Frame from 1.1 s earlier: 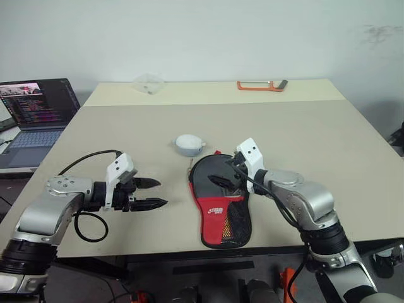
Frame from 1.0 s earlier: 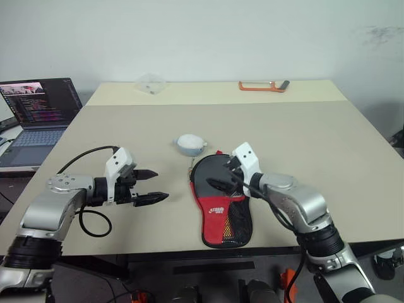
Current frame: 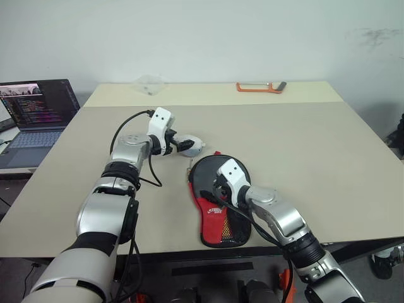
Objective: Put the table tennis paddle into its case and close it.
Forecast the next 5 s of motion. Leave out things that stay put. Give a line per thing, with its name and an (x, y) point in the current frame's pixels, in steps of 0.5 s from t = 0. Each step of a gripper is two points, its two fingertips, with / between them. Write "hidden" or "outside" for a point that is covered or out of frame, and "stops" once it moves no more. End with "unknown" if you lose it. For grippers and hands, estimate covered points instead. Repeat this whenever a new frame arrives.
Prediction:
blue and white plush zipper charm: (189, 145) (192, 147) (193, 148) (198, 137) (232, 134) (277, 147) (283, 160) (278, 166) (281, 165) (286, 165) (286, 164)
left gripper: (194, 143)/(177, 133) (197, 149)/(184, 141) (195, 149)/(187, 145) (200, 138)/(194, 134) (232, 136)/(230, 131) (278, 150)/(276, 143) (283, 165)/(281, 157) (286, 174)/(280, 153) (251, 171)/(245, 153) (215, 172)/(206, 155) (226, 198)/(222, 174)
right gripper: (200, 193)/(217, 177) (201, 191)/(215, 177) (202, 188)/(213, 178) (206, 194)/(218, 181) (206, 196)/(220, 182) (208, 196)/(220, 182) (208, 198)/(220, 184) (206, 197)/(219, 184) (219, 194)/(234, 179) (236, 193)/(254, 175) (269, 172)/(289, 160)

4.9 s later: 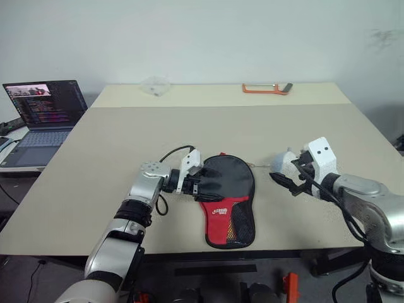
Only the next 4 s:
red and black paddle case: (227, 200) (227, 200) (227, 200) (232, 201) (234, 201) (238, 203) (238, 203) (236, 203) (232, 202)
blue and white plush zipper charm: (286, 165) (288, 163) (288, 161) (296, 174) (273, 223) (294, 282) (280, 295) hidden (250, 299)
left gripper: (225, 198)/(222, 174) (229, 199)/(225, 175) (228, 205)/(225, 182) (234, 206)/(232, 184) (244, 205)/(242, 184) (256, 205)/(253, 184) (259, 208)/(256, 187) (257, 207)/(254, 186) (237, 192)/(230, 171)
right gripper: (269, 174)/(291, 161) (270, 168)/(283, 156) (278, 165)/(285, 158) (291, 178)/(298, 171) (275, 234)/(283, 223) (296, 295)/(305, 278) (285, 302)/(294, 288) (286, 302)/(280, 274) (259, 184)/(272, 165)

